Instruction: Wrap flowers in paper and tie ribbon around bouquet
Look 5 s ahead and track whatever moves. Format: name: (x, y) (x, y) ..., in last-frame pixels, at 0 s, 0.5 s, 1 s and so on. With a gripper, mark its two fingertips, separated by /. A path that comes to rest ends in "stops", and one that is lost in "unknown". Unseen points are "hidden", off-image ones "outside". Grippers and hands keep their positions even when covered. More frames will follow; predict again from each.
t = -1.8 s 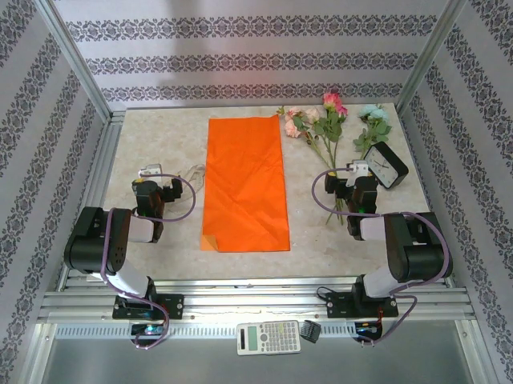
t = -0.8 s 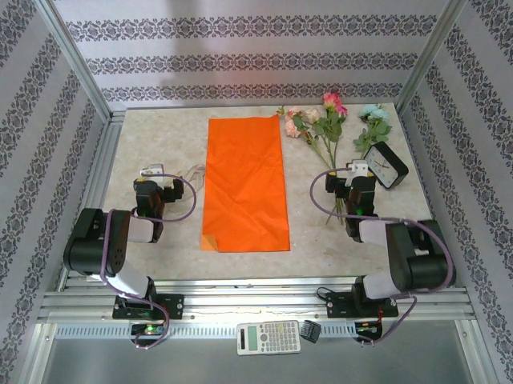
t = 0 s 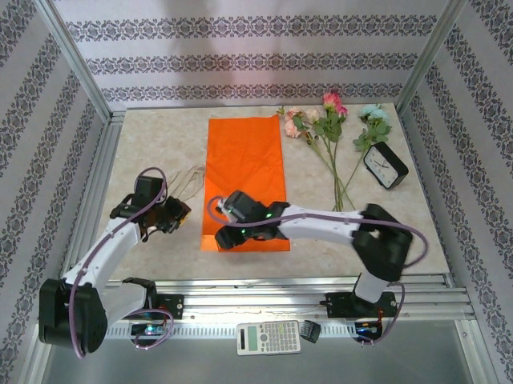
orange wrapping paper: (245, 185) (245, 185) (245, 185) (249, 180) (252, 176) (259, 173) (270, 172) (272, 169) (272, 167) (267, 171) (264, 174)
beige ribbon: (180, 188) (180, 188) (180, 188) (179, 189) (177, 190) (173, 188) (168, 185) (164, 180) (160, 174) (158, 177) (157, 179)
robot's left gripper: (186, 216)/(189, 212) (187, 231)/(187, 231) (188, 230)/(188, 230) (214, 220)/(214, 220) (237, 202)/(237, 202) (224, 181)/(224, 181) (215, 169)/(215, 169) (252, 198)/(252, 198) (232, 187)/(232, 187) (220, 187)/(223, 182) (193, 199)/(201, 190)
robot's right gripper: (221, 238)/(233, 230) (206, 242)/(214, 237) (215, 236)/(215, 235) (257, 200)/(257, 199) (298, 202)/(298, 202) (325, 231)/(325, 231) (317, 255)/(331, 260) (313, 222)/(318, 224) (285, 237)/(290, 238) (270, 241)/(276, 241) (276, 243)/(282, 245)

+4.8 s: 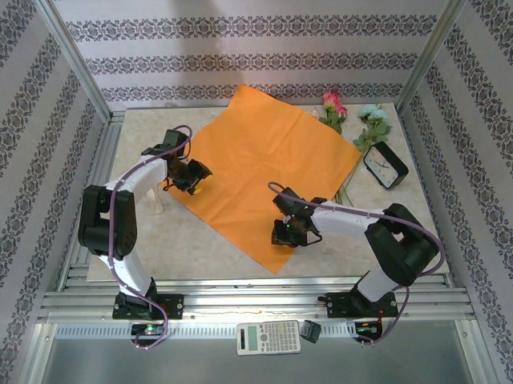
orange wrapping paper: (264, 173) (264, 175) (264, 176) (260, 178) (257, 180) (253, 181) (250, 181) (249, 181) (249, 182) stops
light blue flower: (363, 150) (363, 150) (363, 150) (363, 150) (363, 150) (363, 149) (361, 149) (358, 148) (354, 147) (317, 138) (263, 132)
beige ribbon: (157, 179) (157, 179) (157, 179) (154, 175) (151, 172) (148, 169) (145, 168) stops
robot's left gripper: (201, 187)/(209, 179) (197, 205)/(203, 199) (210, 196)/(215, 191) (245, 203)/(248, 201) (238, 212)/(241, 209) (238, 212)/(241, 209) (234, 212)/(237, 209) (234, 212)/(237, 209) (234, 212)/(236, 210) (234, 212)/(236, 210) (231, 217)/(233, 215)
robot's right gripper: (276, 243)/(281, 244) (273, 244)/(279, 245) (271, 242)/(282, 244) (344, 188)/(352, 193) (350, 183)/(357, 187) (346, 183)/(352, 187) (343, 180)/(350, 184) (341, 174)/(348, 178) (341, 178)/(342, 178) (342, 160)/(342, 160) (261, 168)/(261, 168)

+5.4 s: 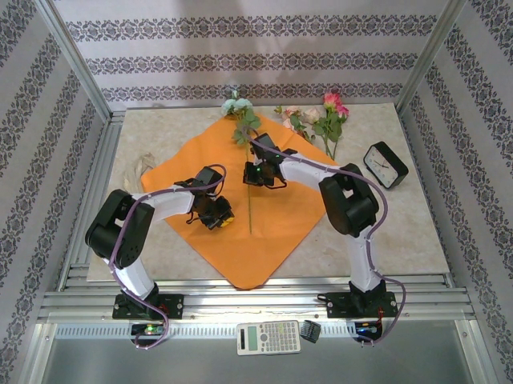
light blue flower: (245, 152) (238, 158) stops
small magenta rose: (336, 154) (336, 154) (336, 154) (336, 154) (336, 154) (336, 152) (345, 142) (352, 104) (283, 119) (232, 158) (232, 166)
robot's left gripper: (229, 221)/(230, 220) (229, 213)/(233, 210) (234, 206)/(237, 204) (226, 217)/(228, 215) stops
robot's right gripper: (247, 181)/(247, 181) (240, 182)/(250, 184) (319, 147)/(326, 150) (331, 154)/(338, 157) (332, 156)/(338, 158) (335, 155)/(337, 156) (344, 150)/(344, 150) (362, 103)/(362, 103) (268, 133)/(268, 133) (228, 162)/(232, 162) (292, 132)/(302, 135)

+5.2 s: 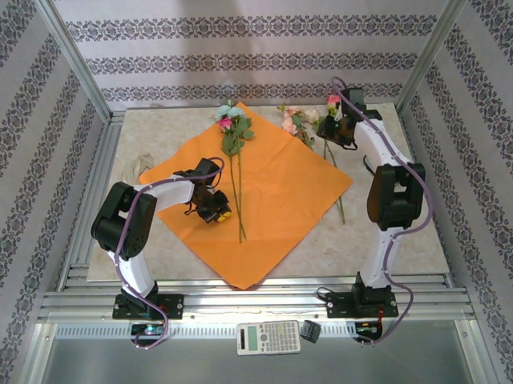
coral pink rose: (329, 147) (329, 147) (329, 147) (330, 141) (344, 108) (359, 66) (318, 99) (268, 152) (255, 166) stops
robot's right gripper: (320, 134)/(329, 137) (320, 148)/(327, 151) (322, 155)/(327, 157) (325, 153)/(325, 153) (344, 116)/(344, 116) (369, 75)/(369, 75) (267, 149)/(267, 149) (245, 173)/(249, 174) (296, 137)/(306, 138) (315, 147)/(323, 147) (330, 155)/(338, 155)

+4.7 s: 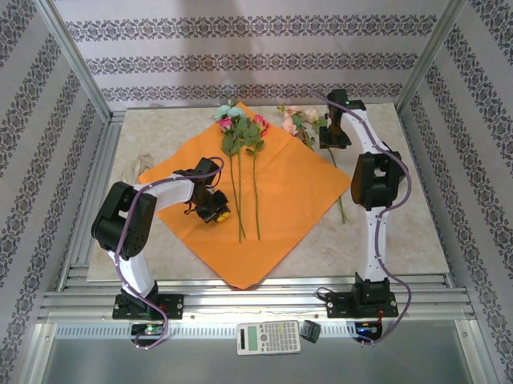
cream rose: (328, 155) (328, 155) (329, 155) (352, 143) (362, 141) (362, 145) (362, 145) (362, 146) (362, 146) (360, 147) (351, 139)
robot's right gripper: (326, 147)/(335, 148) (331, 158)/(336, 158) (335, 159)/(335, 159) (366, 110)/(367, 110) (302, 106)/(302, 106) (341, 129)/(353, 131) (349, 171)/(363, 173) (350, 179)/(360, 180) (350, 175)/(357, 176) (349, 174)/(353, 175) (346, 165)/(346, 165)

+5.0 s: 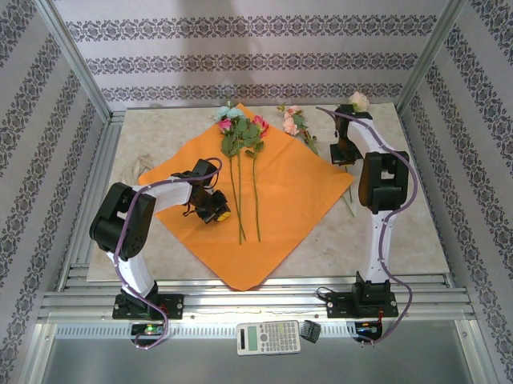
cream rose: (351, 139) (360, 76) (245, 131) (245, 157) stops
peach blossom sprig: (311, 148) (311, 148) (311, 148) (311, 148) (311, 148) (311, 148) (321, 147) (329, 146) (328, 147) stops
robot's right gripper: (346, 165)/(347, 165) (349, 126)/(349, 126) (242, 170)/(243, 170) (244, 177)/(257, 176) (315, 137)/(329, 138) (313, 148)/(327, 148) (322, 153)/(332, 154) (336, 153)/(348, 154) (338, 160)/(343, 161) (333, 166)/(342, 166) (337, 165)/(347, 165)

